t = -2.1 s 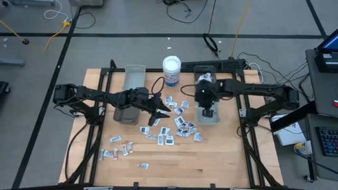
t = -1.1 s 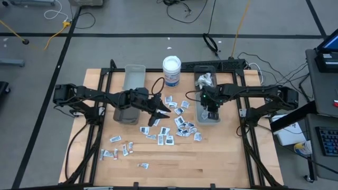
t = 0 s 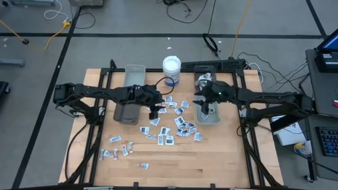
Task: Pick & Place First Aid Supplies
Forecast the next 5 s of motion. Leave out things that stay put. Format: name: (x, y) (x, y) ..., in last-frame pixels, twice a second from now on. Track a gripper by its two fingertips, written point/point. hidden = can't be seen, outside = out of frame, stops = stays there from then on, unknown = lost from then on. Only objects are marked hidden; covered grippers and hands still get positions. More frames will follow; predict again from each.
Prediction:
robot's left gripper: (165, 101)/(166, 107) (165, 100)/(165, 106) (169, 100)/(169, 106) (172, 100)/(171, 105) (171, 103)/(171, 108) (171, 104)/(171, 109) (169, 108)/(169, 108) (163, 108)/(163, 108) (164, 108)/(164, 108) (168, 116)/(168, 116) (167, 118)/(167, 118)

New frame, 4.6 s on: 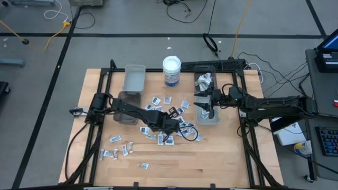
robot's left gripper: (168, 117)/(168, 117) (166, 118)/(166, 118) (166, 118)/(166, 120) (170, 108)/(170, 112) (175, 101)/(176, 106) (177, 100)/(178, 105) (178, 101)/(179, 108) (178, 105)/(179, 111) (178, 106)/(178, 108) stops

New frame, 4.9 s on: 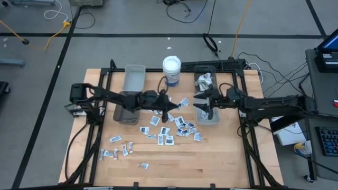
white and blue packet: (180, 106) (181, 108) (181, 109) (181, 110) (188, 109) (195, 109) (202, 109) stops
robot's left gripper: (179, 106)/(179, 106) (180, 109)/(180, 109) (180, 111)/(180, 111) (180, 110)/(180, 111) (177, 109)/(178, 115) (173, 112)/(173, 119) (172, 112)/(173, 119) (172, 112)/(173, 119) (171, 113)/(171, 120) (164, 107)/(164, 114) (154, 104)/(155, 111)
robot's right gripper: (193, 102)/(194, 95) (182, 106)/(183, 99) (179, 109)/(180, 104) (179, 109)/(179, 109) (188, 108)/(188, 108) (203, 104)/(203, 104) (207, 106)/(207, 106) (206, 108)/(206, 107) (206, 111)/(207, 103) (195, 99)/(195, 92) (188, 97)/(188, 90)

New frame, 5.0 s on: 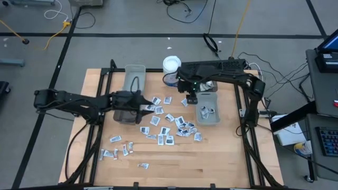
robot's left gripper: (154, 104)/(155, 111) (147, 107)/(147, 114) (145, 107)/(146, 115) (145, 107)/(145, 114) (144, 108)/(144, 115) (140, 107)/(140, 114) (137, 107)/(137, 114) stops
robot's right gripper: (188, 97)/(188, 90) (183, 103)/(183, 96) (183, 103)/(184, 98) (183, 102)/(183, 102) (179, 100)/(179, 100) (187, 100)/(187, 100) (198, 102)/(198, 102) (204, 106)/(204, 106) (202, 109)/(203, 105) (201, 112)/(202, 106) (200, 129)/(201, 123)

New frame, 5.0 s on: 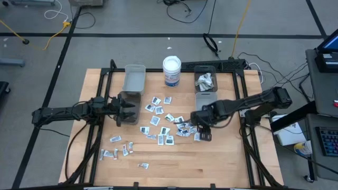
clear plastic bin: (208, 108) (208, 108) (209, 108) (211, 107) (212, 109) (211, 112) stops
white and blue packet: hidden hidden (205, 111) (208, 111) (208, 113) hidden hidden (209, 119) stops
white and blue packet: hidden hidden (205, 110) (207, 110) (208, 112) hidden hidden (208, 118) stops
white and blue packet: hidden hidden (205, 109) (207, 109) (208, 112) hidden hidden (208, 117) stops
white and blue packet: (198, 137) (198, 137) (198, 137) hidden hidden hidden (208, 132) (214, 117) (211, 112) stops
robot's right gripper: (200, 129)/(201, 123) (199, 136)/(200, 129) (198, 138)/(198, 132) (199, 138)/(199, 132) (202, 136)/(202, 136) (205, 133)/(205, 133) (210, 125)/(210, 125) (217, 111)/(217, 111) (213, 107)/(213, 107) (215, 112)/(215, 107) (215, 111)/(215, 105)

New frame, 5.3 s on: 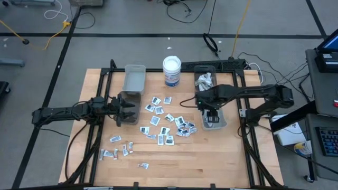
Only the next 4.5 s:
white and blue packet: (193, 130) (193, 130) hidden hidden hidden hidden hidden (199, 131) (204, 124) (209, 117)
robot's right gripper: (210, 112)/(210, 106) (197, 119)/(197, 113) (196, 131)/(196, 125) (195, 134)/(195, 129) (196, 134)/(195, 128) (195, 131)/(195, 131) (196, 131)/(196, 131) (199, 125)/(199, 125) (210, 114)/(210, 114) (211, 114)/(211, 113)

